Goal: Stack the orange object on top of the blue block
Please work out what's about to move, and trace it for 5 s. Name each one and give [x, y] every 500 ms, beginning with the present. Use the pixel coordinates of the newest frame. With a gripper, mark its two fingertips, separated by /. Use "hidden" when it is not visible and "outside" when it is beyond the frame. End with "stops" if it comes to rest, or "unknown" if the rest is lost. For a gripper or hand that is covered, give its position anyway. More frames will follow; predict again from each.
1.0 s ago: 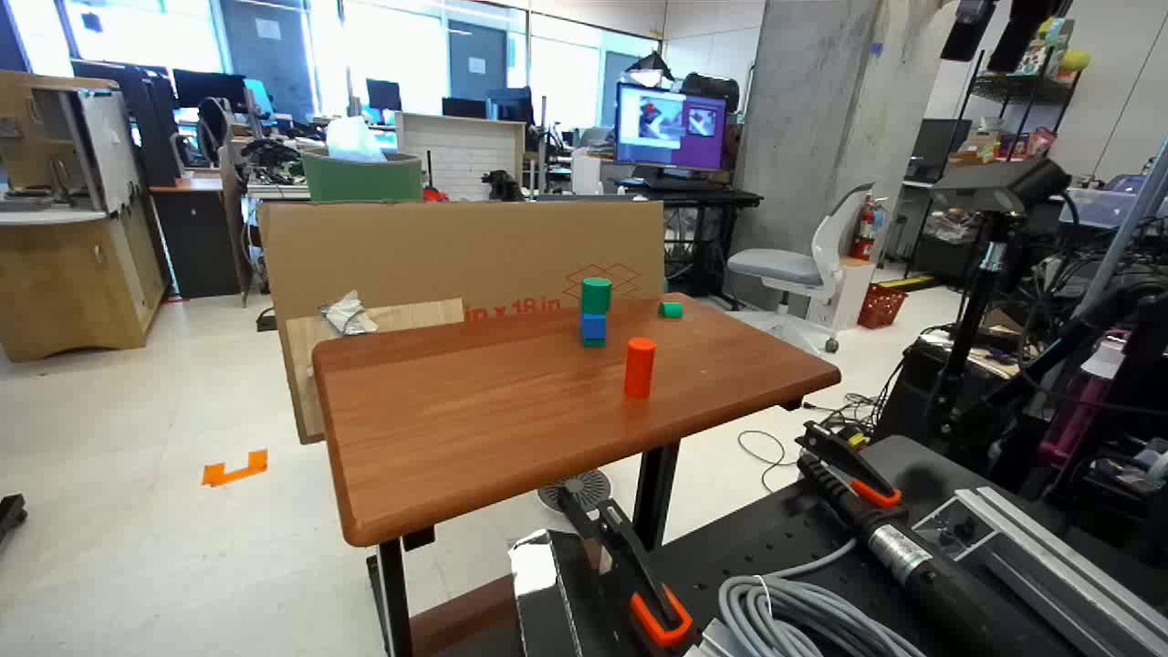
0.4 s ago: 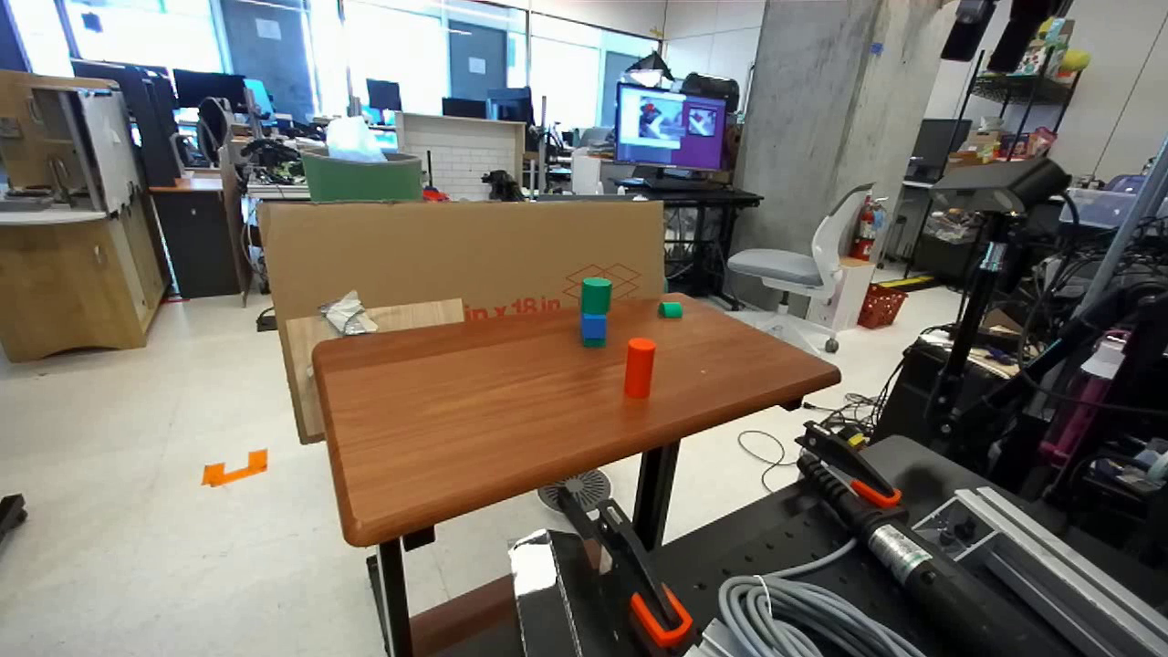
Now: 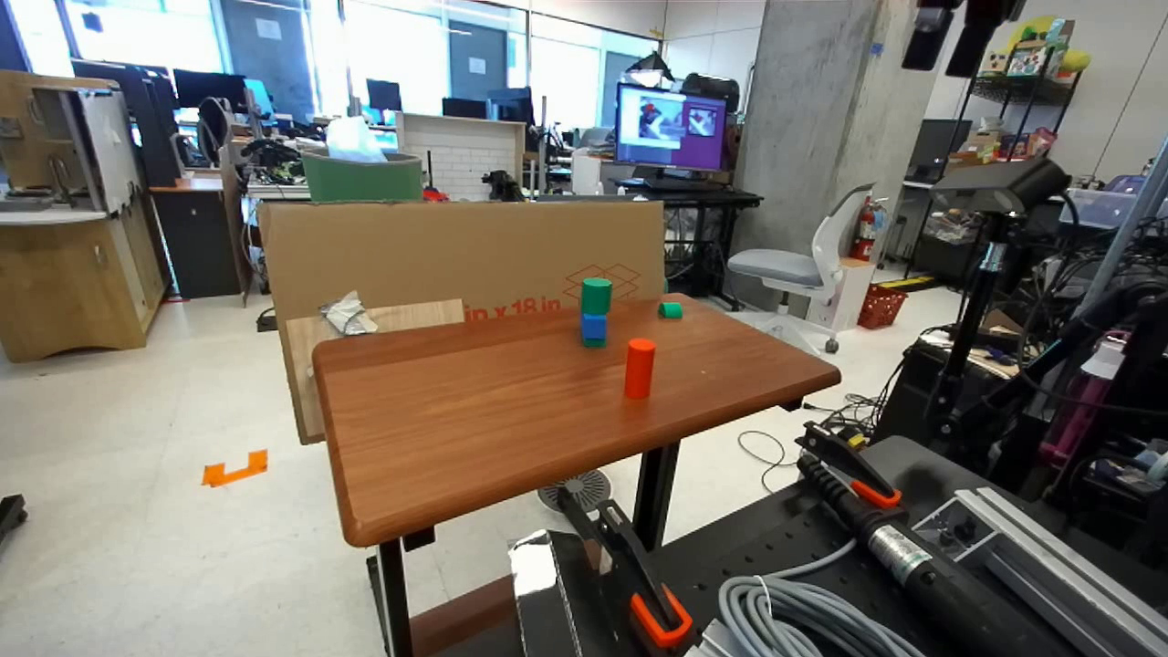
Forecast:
orange cylinder: [639, 369] [639, 369] [639, 369] [639, 369] [639, 369] [636, 369] [624, 372] [619, 327] [620, 248] [623, 227] [610, 234]
gripper: [958, 77]/[919, 70] [801, 149]/[765, 152] [716, 259]/[673, 276] [682, 319]/[631, 335] [663, 344]/[609, 360] [650, 366]/[602, 381] [629, 378]/[609, 385] [622, 337]/[602, 342] [624, 256]/[603, 258] [631, 232]/[610, 233] [617, 242]/[596, 243]

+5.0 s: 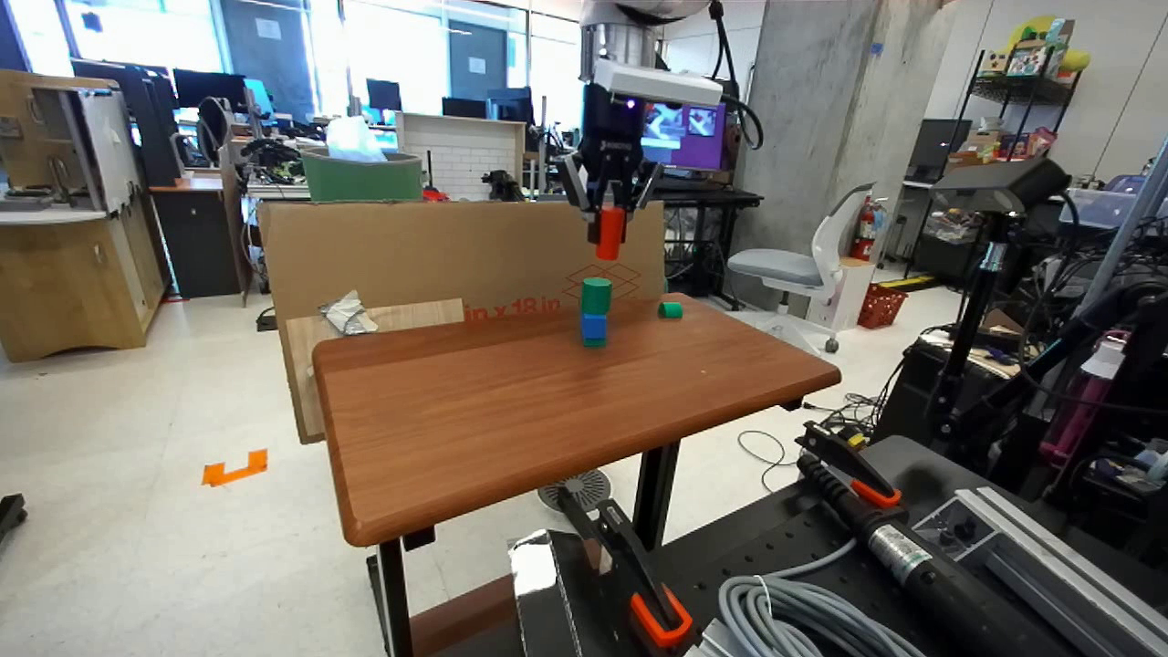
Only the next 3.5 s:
orange cylinder: [610, 234] [595, 245] [588, 252] [595, 253] stops
gripper: [617, 242]/[596, 243] [601, 254]/[581, 255] [596, 260]/[575, 261] [603, 261]/[582, 262] [607, 264]/[586, 265] [609, 266]/[583, 268] [615, 253]/[559, 255] [607, 189]/[543, 188]

